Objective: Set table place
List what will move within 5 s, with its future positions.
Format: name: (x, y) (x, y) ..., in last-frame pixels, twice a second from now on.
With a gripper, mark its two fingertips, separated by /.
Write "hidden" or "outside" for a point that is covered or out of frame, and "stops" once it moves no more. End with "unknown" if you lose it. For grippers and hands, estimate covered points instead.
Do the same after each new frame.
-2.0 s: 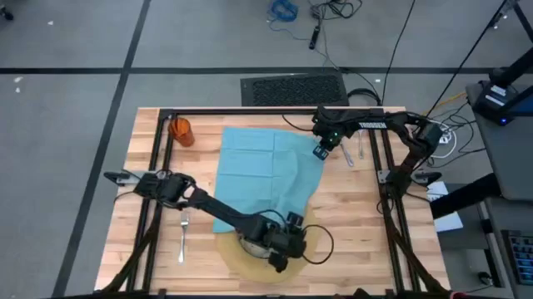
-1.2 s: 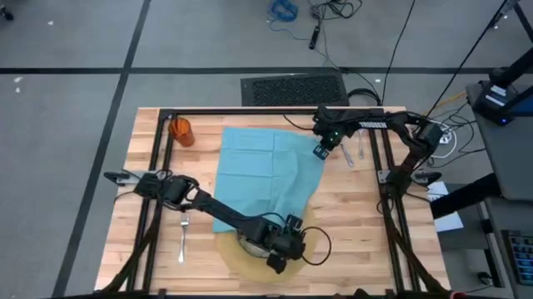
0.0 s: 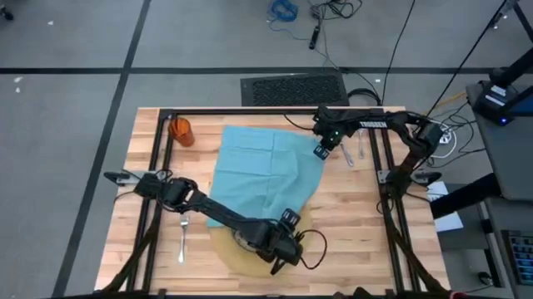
light blue napkin: (261, 174) (261, 174) (261, 174) (262, 174) (263, 174) (263, 173) (259, 173) (253, 173) (246, 173) stops
left gripper: (280, 226)/(272, 235) (278, 226)/(271, 235) (278, 226)/(272, 233) (278, 227)/(275, 231) (282, 227)/(280, 230) (288, 222)/(287, 224) (286, 220)/(285, 223) (276, 223)/(276, 225) (267, 226)/(268, 228) (255, 224)/(257, 225) (242, 218)/(244, 219)
right gripper: (316, 135)/(321, 144) (316, 135)/(321, 144) (316, 135)/(321, 144) (318, 137)/(321, 141) (320, 136)/(322, 138) (315, 128)/(317, 130) (302, 120)/(303, 123) (286, 116)/(287, 119) (270, 112)/(271, 115) (260, 111)/(261, 114) (256, 113)/(257, 115)

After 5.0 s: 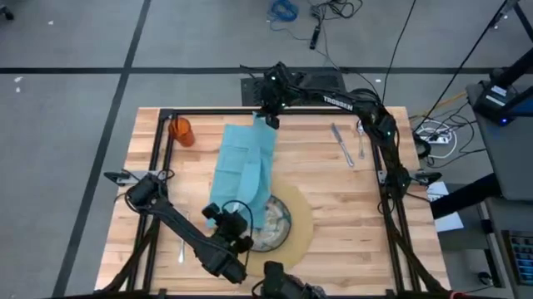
left gripper: (242, 218)/(244, 219) (236, 211)/(244, 218) (238, 208)/(248, 216) (243, 207)/(253, 213) (248, 205)/(257, 211) (244, 207)/(253, 212) (245, 207)/(254, 212) (245, 207)/(254, 212) (246, 208)/(253, 212) (247, 208)/(250, 210) (241, 208)/(243, 209)
right gripper: (256, 113)/(257, 115) (256, 109)/(257, 117) (269, 115)/(271, 125) (288, 124)/(290, 134) (306, 133)/(309, 144) (315, 139)/(313, 149) stops

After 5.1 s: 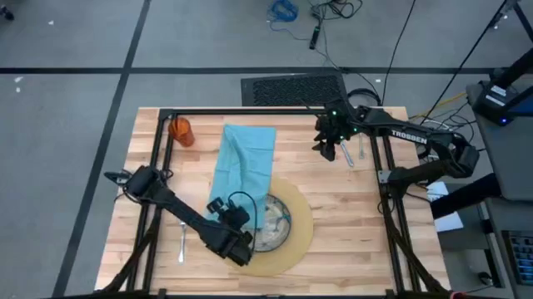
left gripper: (239, 208)/(242, 209) (226, 211)/(228, 213) (220, 211)/(223, 213) (214, 210)/(217, 212) (212, 212)/(221, 218) (217, 227)/(229, 233) (203, 229)/(215, 235) (201, 228)/(213, 233) (204, 230)/(217, 235) stops
right gripper: (315, 139)/(312, 149) (315, 140)/(313, 149) (315, 141)/(313, 150) (315, 142)/(313, 151) (312, 147)/(311, 157) (293, 179)/(293, 190) (271, 207)/(273, 220) (261, 212)/(263, 226) (260, 218)/(261, 231) stops

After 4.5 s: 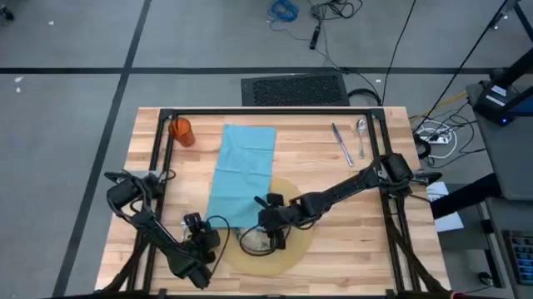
light blue napkin: (242, 177) (242, 177) (242, 177) (242, 177) (242, 177) (242, 176) (251, 170) (268, 167) (283, 163) (286, 147) (279, 144)
left gripper: (206, 228)/(218, 233) (206, 227)/(219, 232) (206, 227)/(219, 232) (208, 227)/(218, 231) (212, 227)/(216, 229) (217, 227)/(220, 228) (234, 211)/(236, 212) (247, 187)/(248, 189) (249, 155)/(250, 156) (250, 121)/(252, 122) (251, 123)/(253, 125)
right gripper: (259, 220)/(261, 233) (258, 220)/(260, 232) (258, 221)/(259, 232) (258, 222)/(259, 230) (258, 225)/(259, 228) (261, 217)/(262, 220) (278, 187)/(279, 190) (300, 153)/(300, 156) (313, 124)/(313, 126) (309, 100)/(310, 102) (302, 101)/(302, 104)

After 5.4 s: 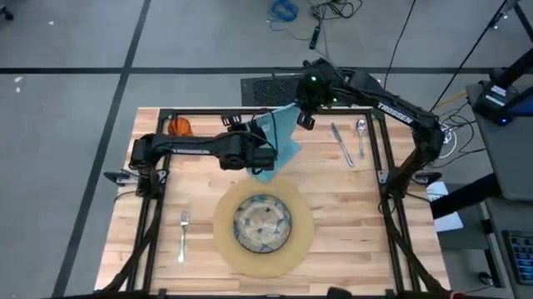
light blue napkin: (274, 142) (274, 148) (274, 155) (278, 155) (279, 155) (281, 155) (281, 155) (283, 155) stops
left gripper: (252, 125)/(254, 127) (251, 139)/(251, 147) (259, 184)/(257, 193) (278, 184)/(277, 191) (277, 170)/(274, 181) (276, 164)/(273, 176) (276, 157)/(273, 171) (280, 154)/(275, 167) (285, 152)/(278, 164) (286, 152)/(281, 160) (284, 151)/(283, 154)
right gripper: (296, 102)/(297, 105) (295, 116)/(295, 118) (297, 135)/(298, 137) (299, 135)/(300, 138) (301, 135)/(302, 138) (301, 135)/(302, 138) (301, 135)/(302, 137) (301, 133)/(302, 135) (300, 131)/(301, 133) stops

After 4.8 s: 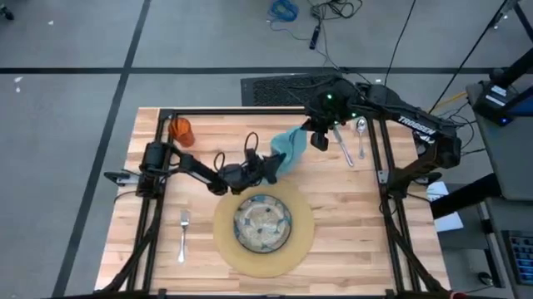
light blue napkin: (286, 152) (286, 151) (278, 149) (276, 154) (274, 162) (265, 157) (258, 154) (258, 161) (259, 166) (259, 168) (258, 171)
left gripper: (286, 153)/(284, 156) (282, 149)/(281, 152) (269, 144)/(269, 146) (263, 159)/(263, 162) (259, 152)/(259, 154) (251, 128)/(251, 131) (246, 125)/(246, 127) (245, 144)/(245, 146) (245, 162)/(245, 164) (243, 164)/(243, 166) (241, 174)/(241, 176)
right gripper: (301, 127)/(301, 130) (301, 127)/(302, 130) (311, 120)/(311, 122) (316, 127)/(316, 130) (296, 118)/(296, 121) (280, 100)/(280, 102) (280, 105)/(281, 108) (279, 123)/(280, 125) (277, 132)/(278, 134) (280, 142)/(281, 145) (282, 152)/(283, 155)

